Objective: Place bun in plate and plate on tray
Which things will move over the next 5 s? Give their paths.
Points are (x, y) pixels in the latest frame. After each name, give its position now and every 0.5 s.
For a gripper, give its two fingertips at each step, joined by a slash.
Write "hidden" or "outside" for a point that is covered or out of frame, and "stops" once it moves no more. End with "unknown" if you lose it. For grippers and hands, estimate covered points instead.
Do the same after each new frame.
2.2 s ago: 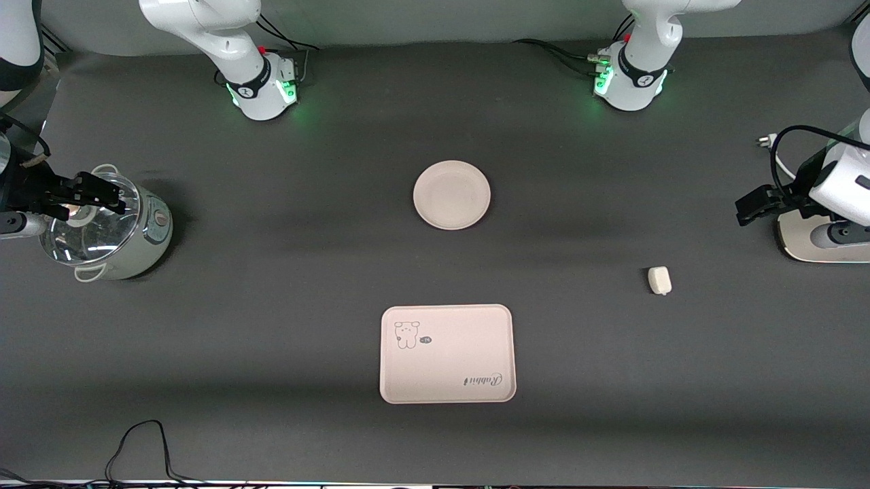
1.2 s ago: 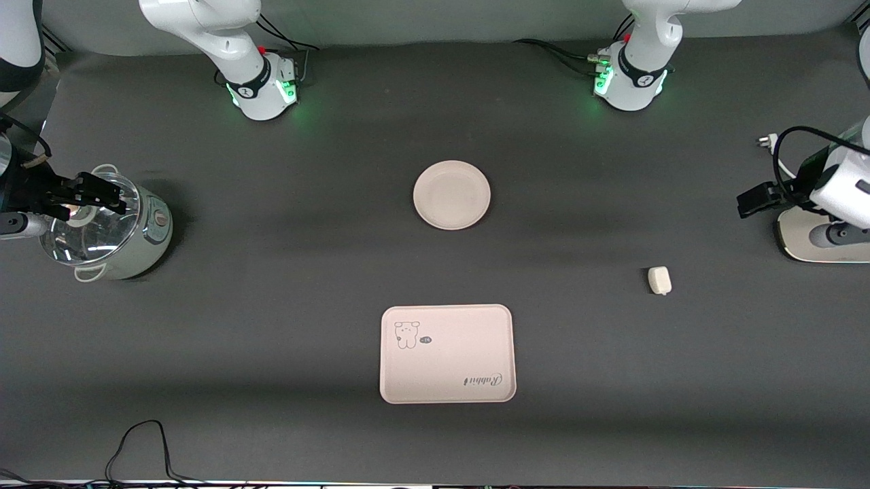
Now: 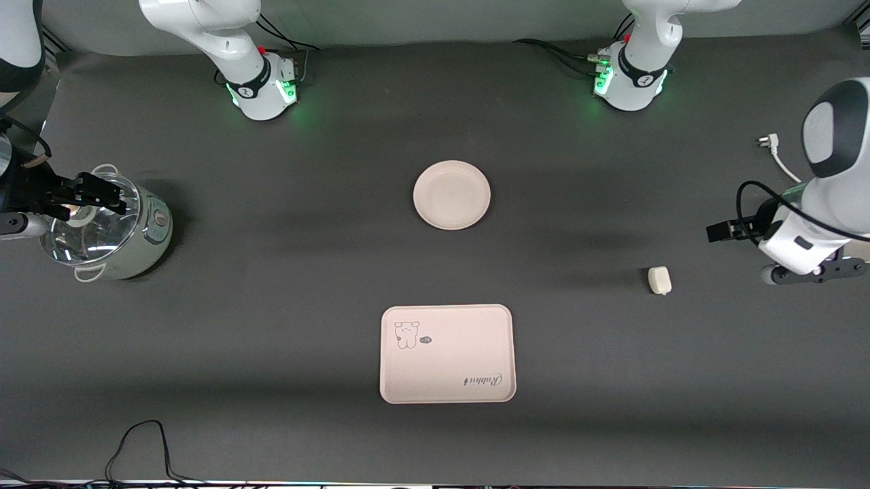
small white bun: (659, 280) (659, 280) (659, 280) (659, 280) (659, 280) (674, 273) (720, 239) (758, 177) hidden hidden hidden
robot's left gripper: (714, 236)/(764, 230) (679, 259)/(722, 254) (658, 286)/(696, 280) (650, 285)/(686, 279) (650, 283)/(672, 279) (657, 285)/(671, 282) (723, 240)/(742, 236) (749, 184)/(772, 180) (574, 163)/(596, 158) (479, 169)/(498, 163) (458, 194)/(474, 188)

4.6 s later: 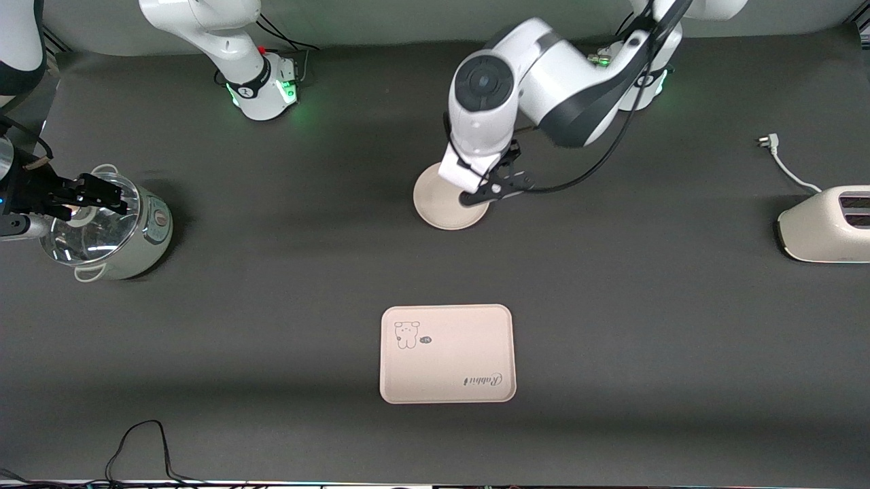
robot's left gripper: (471, 176)/(490, 171) (452, 199)/(467, 193) (449, 208)/(463, 202) (445, 212)/(476, 198) (519, 232)/(559, 216) (636, 253)/(683, 240) (694, 236)/(747, 227) (723, 221)/(778, 213) (726, 209)/(780, 202) (722, 208)/(776, 201) (718, 208)/(772, 202)
robot's right gripper: (73, 215)/(124, 210) (73, 215)/(124, 210) (73, 215)/(124, 210) (73, 215)/(124, 210) (78, 215)/(128, 210) (181, 199)/(229, 198) (334, 157)/(380, 159) (385, 121)/(429, 118) (384, 148)/(424, 145) (385, 176)/(420, 174) (392, 197)/(424, 195)

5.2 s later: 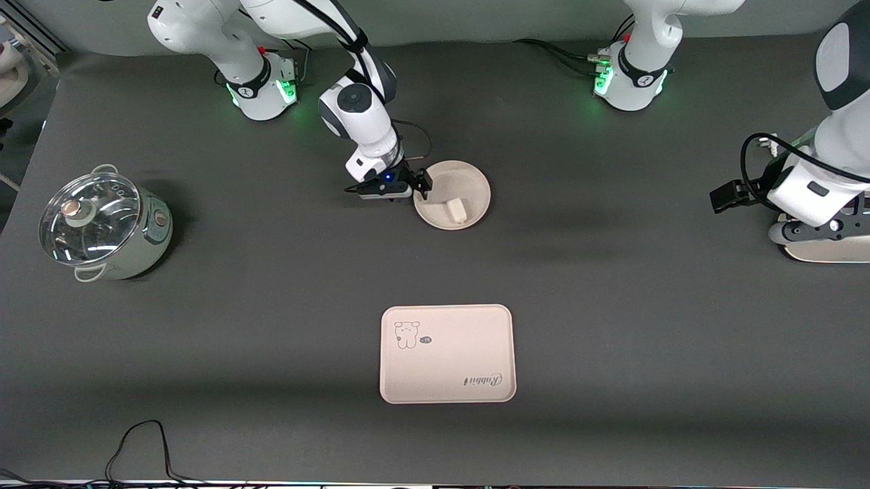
small white bun: (457, 211) (457, 211) (453, 213) (452, 224) (448, 206) (452, 238) (454, 335) (457, 370) stops
round beige plate: (451, 194) (451, 194) (449, 198) (448, 205) (442, 189) (446, 224) (452, 315) (455, 351) stops
robot's left gripper: (718, 208)/(772, 202) (717, 208)/(772, 202) (714, 207)/(769, 201) (713, 204)/(768, 199) (710, 202)/(765, 197) (710, 202)/(765, 197) (711, 202)/(766, 197) (711, 202)/(767, 197) (713, 202)/(769, 197) (725, 203)/(783, 197) (735, 202)/(794, 195)
robot's right gripper: (393, 199)/(424, 198) (402, 201)/(418, 201) (410, 202)/(413, 201) (407, 204)/(409, 204) (397, 183)/(398, 183) (398, 221)/(399, 221) (402, 312)/(403, 312) (410, 341)/(411, 341) (412, 342)/(415, 343) (399, 335)/(428, 340) (317, 300)/(357, 306)

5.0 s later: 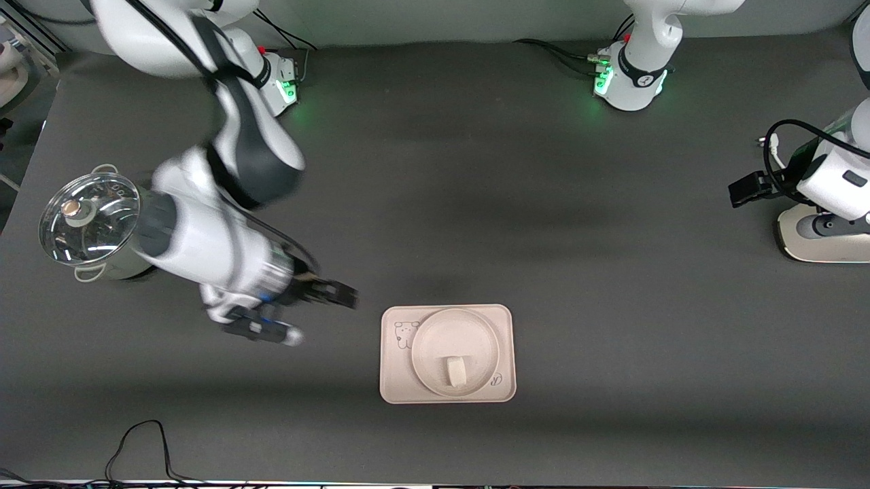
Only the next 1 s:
robot's right gripper: (311, 297)/(352, 303) (161, 222)/(208, 218) (90, 218)/(139, 214)

